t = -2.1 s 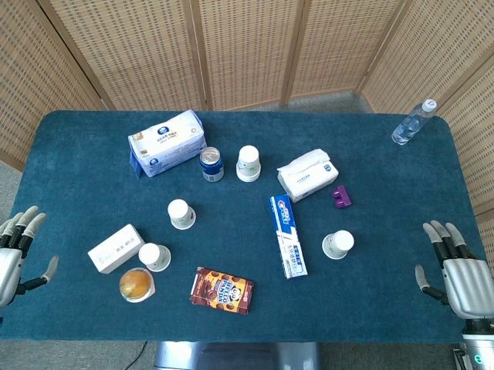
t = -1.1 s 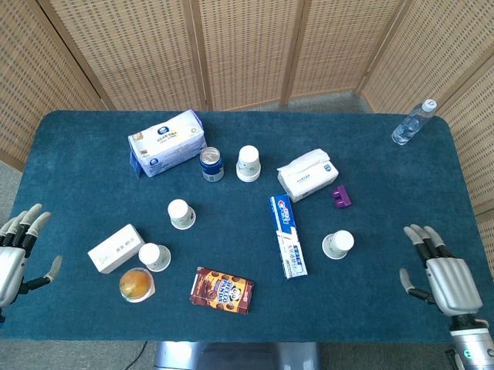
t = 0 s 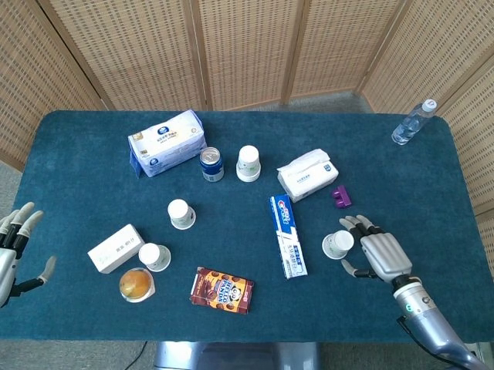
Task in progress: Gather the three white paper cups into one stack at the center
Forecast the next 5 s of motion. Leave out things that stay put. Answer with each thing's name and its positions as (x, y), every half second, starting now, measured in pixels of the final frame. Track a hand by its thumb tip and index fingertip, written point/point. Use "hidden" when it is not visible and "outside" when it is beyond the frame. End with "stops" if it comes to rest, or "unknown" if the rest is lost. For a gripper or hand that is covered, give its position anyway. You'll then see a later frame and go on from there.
white paper cup: (338, 244) (338, 244) (338, 244) (338, 246) (335, 249) (330, 251) (306, 259) (282, 265) (264, 262) (252, 261) (252, 254)
left hand: (53, 257)/(41, 213) (49, 258)/(37, 214) (41, 260)/(27, 215) (42, 259)/(27, 214) (46, 257)/(32, 212) (49, 254)/(36, 210) (50, 252)/(37, 208) (51, 252)/(39, 207) (54, 250)/(42, 206) stops
right hand: (343, 261)/(341, 220) (333, 261)/(329, 222) (332, 259)/(326, 220) (340, 259)/(332, 229) (338, 259)/(332, 236) (333, 261)/(327, 237) (309, 270)/(301, 244) (287, 276)/(276, 250) (269, 273)/(258, 247) (256, 271)/(244, 247) (256, 264)/(242, 240)

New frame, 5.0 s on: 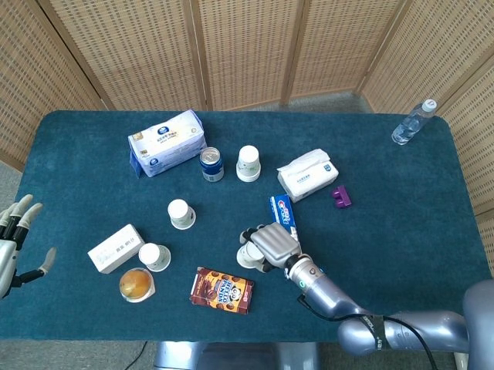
left hand: (54, 249)/(42, 205) (57, 249)/(46, 205) (66, 251)/(58, 207) (90, 255)/(88, 212) (113, 264)/(116, 223) (130, 272)/(137, 232) (144, 278)/(156, 237) (150, 275)/(164, 241) (151, 271)/(164, 245) (151, 270)/(164, 245) (154, 266)/(165, 244)
right hand: (256, 264)/(242, 240) (269, 264)/(248, 227) (289, 235)/(276, 191) (323, 219)/(317, 172) (340, 217)/(337, 169) (346, 217)/(345, 170) (352, 218)/(352, 171) (355, 218)/(357, 170) (356, 218)/(359, 170) stops

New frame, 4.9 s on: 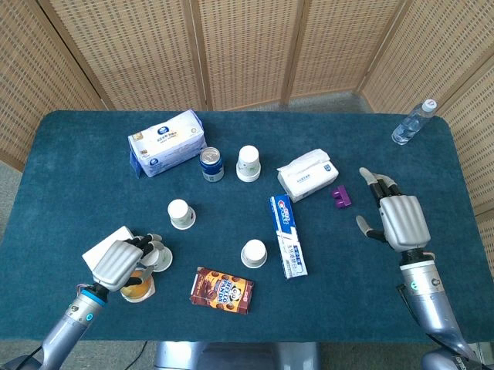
white paper cup: (157, 257) (170, 246) (198, 242) (230, 242) (248, 246) (249, 249) (249, 249) (249, 249) (252, 251) stops
left hand: (152, 268)/(163, 247) (164, 258)/(175, 235) (190, 254)/(204, 230) (222, 252)/(238, 230) (240, 255)/(257, 234) (239, 260)/(262, 234) (215, 249)/(238, 215) (219, 247)/(243, 214) (233, 246)/(257, 214) (221, 245)/(245, 213) (175, 237)/(195, 202)
right hand: (358, 217)/(361, 169) (364, 214)/(366, 166) (372, 214)/(374, 166) (381, 216)/(384, 166) (390, 216)/(396, 166) (395, 217)/(401, 166) (395, 216)/(400, 166) (398, 217)/(404, 168) (402, 218)/(409, 168) (402, 218)/(409, 168) (397, 217)/(403, 169)

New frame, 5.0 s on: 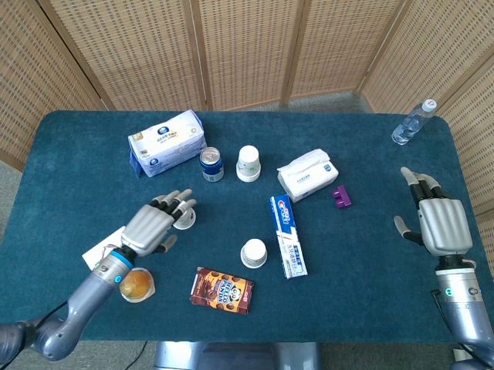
white paper cup: (181, 214) (181, 214) (181, 214) (188, 219) (209, 223) (235, 231) (254, 244) (252, 247) (254, 251) stops
left hand: (175, 237)/(195, 202) (154, 231)/(169, 196) (169, 230)/(184, 196) (182, 230)/(195, 206) (201, 232)/(214, 210) (226, 240)/(241, 218) (245, 251)/(262, 232) (242, 254)/(260, 235) (235, 254)/(262, 224) (202, 245)/(226, 210) (147, 236)/(159, 193)
right hand: (397, 217)/(403, 169) (394, 218)/(401, 170) (398, 218)/(405, 169) (402, 217)/(410, 167) (402, 216)/(410, 166) (405, 216)/(414, 166) (411, 216)/(421, 166) (411, 217)/(422, 167) (413, 217)/(423, 167) (411, 214)/(420, 165) (408, 214)/(415, 165)

